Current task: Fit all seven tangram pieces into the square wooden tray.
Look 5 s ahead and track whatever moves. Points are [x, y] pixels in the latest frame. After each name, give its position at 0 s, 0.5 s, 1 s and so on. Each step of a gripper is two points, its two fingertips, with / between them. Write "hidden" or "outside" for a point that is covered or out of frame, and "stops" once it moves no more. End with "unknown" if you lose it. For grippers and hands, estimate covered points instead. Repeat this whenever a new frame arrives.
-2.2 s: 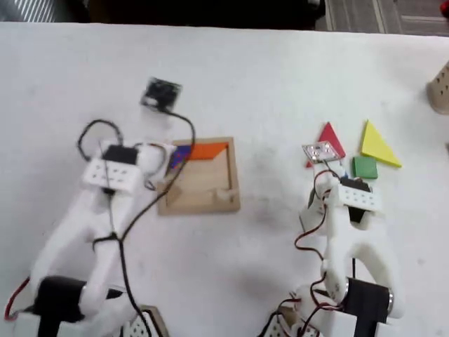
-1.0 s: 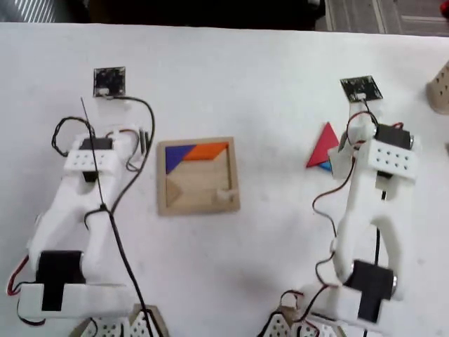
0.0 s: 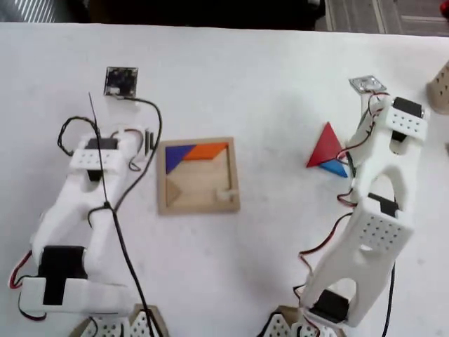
green square piece: hidden hidden hidden [340, 167] [292, 171] [224, 178] [205, 183] stops
left gripper: [126, 166]/[136, 166] [127, 166]/[137, 166] [127, 166]/[137, 166] [127, 166]/[137, 166] [122, 165]/[132, 165] [116, 164]/[126, 164] [117, 164]/[127, 164] [118, 164]/[128, 164] [128, 165]/[138, 166] [147, 169]/[157, 171] [188, 179]/[196, 184]
right gripper: [353, 176]/[378, 164] [351, 176]/[375, 165] [342, 173]/[365, 164] [333, 171]/[355, 162] [281, 176]/[302, 165] [213, 184]/[233, 172] [196, 187]/[215, 175] [208, 176]/[229, 164] [269, 200]/[288, 192] [320, 225]/[338, 222] [323, 233]/[340, 231]

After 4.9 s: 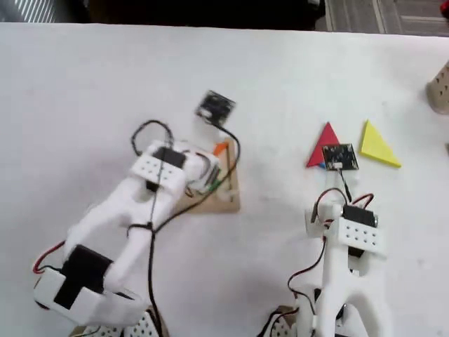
green square piece: [204, 180] hidden hidden hidden hidden hidden hidden hidden hidden [177, 171] [177, 171]
left gripper: [184, 177]/[193, 182] [203, 188]/[210, 194] [204, 185]/[211, 190] [181, 171]/[189, 176] [175, 176]/[184, 181] [179, 171]/[187, 175] [178, 171]/[187, 175] [178, 171]/[186, 175] [177, 171]/[186, 175] [137, 166]/[146, 167] [125, 165]/[134, 165]
right gripper: [323, 232]/[340, 230] [323, 234]/[340, 232] [323, 234]/[340, 232] [323, 235]/[339, 233] [323, 235]/[339, 233] [323, 235]/[339, 233] [323, 235]/[339, 233] [323, 235]/[339, 233] [323, 235]/[339, 233] [329, 233]/[344, 233] [334, 219]/[349, 218]

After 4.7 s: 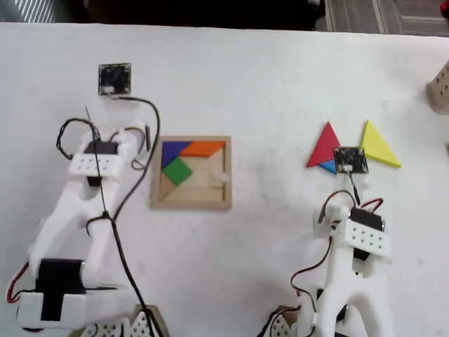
left gripper: [126, 165]/[135, 165] [124, 164]/[133, 164] [124, 165]/[132, 165] [131, 167]/[139, 167] [132, 157]/[140, 159] stops
right gripper: [330, 232]/[345, 232] [337, 209]/[352, 209] [337, 188]/[352, 192] [331, 172]/[346, 181] [326, 164]/[340, 174] [326, 166]/[342, 169] [326, 165]/[342, 164] [322, 174]/[338, 172] [317, 183]/[334, 180] [313, 190]/[330, 185] [308, 190]/[327, 180]

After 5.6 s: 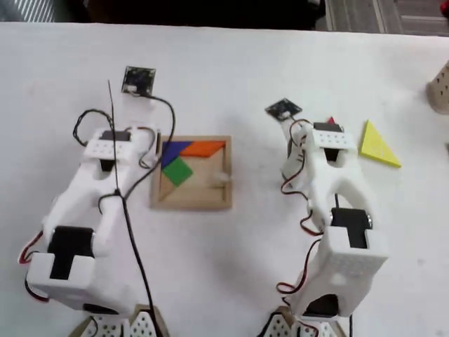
small blue triangle: hidden hidden hidden [316, 187] [314, 188] [311, 189] [310, 190] hidden hidden [215, 166] [215, 169]
left gripper: [135, 158]/[143, 159] [135, 158]/[143, 159] [135, 158]/[143, 159] [135, 158]/[143, 159] [135, 158]/[143, 159] [134, 158]/[142, 159] [129, 156]/[138, 157] [122, 154]/[130, 154] [121, 153]/[129, 154] [122, 153]/[130, 154] [129, 155]/[137, 157]
right gripper: [303, 189]/[324, 175] [303, 190]/[324, 176] [303, 192]/[325, 176] [304, 193]/[325, 177] [305, 192]/[324, 178] [301, 190]/[319, 180] [278, 188]/[293, 177] [233, 184]/[241, 172] [214, 177]/[226, 167] [214, 159]/[233, 165] [243, 158]/[264, 159]

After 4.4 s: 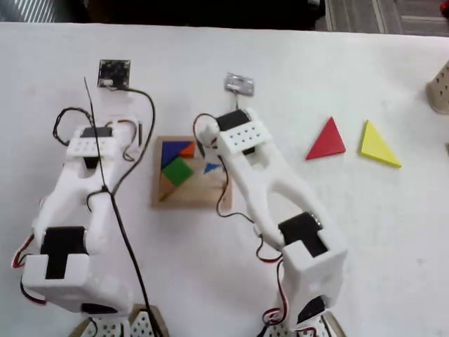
left gripper: [121, 153]/[129, 154] [128, 155]/[136, 156] [140, 159]/[148, 161] [170, 173]/[179, 176] [201, 186]/[210, 190] [209, 184]/[217, 188] [210, 178]/[218, 182] [212, 173]/[220, 177] [203, 163]/[212, 165] [191, 161]/[199, 163] [177, 159]/[186, 160]
right gripper: [208, 159]/[227, 166] [237, 158]/[258, 160] [265, 161]/[287, 159] [291, 179]/[314, 177] [317, 197]/[341, 194] [323, 200]/[346, 198] stops

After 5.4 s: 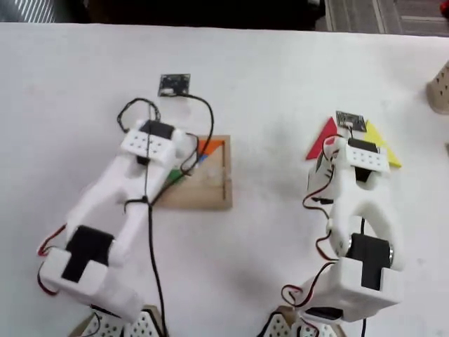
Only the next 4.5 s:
left gripper: [169, 161]/[177, 161] [138, 184]/[147, 185] [129, 175]/[140, 176] [117, 168]/[150, 155] [110, 171]/[144, 157] [110, 172]/[141, 159] [110, 172]/[146, 159] [110, 172]/[149, 159] stops
right gripper: [322, 201]/[346, 199] [321, 201]/[345, 199] [321, 201]/[344, 201] [321, 201]/[344, 201] [335, 184]/[359, 179] [350, 165]/[375, 154] [359, 154]/[385, 139] stops

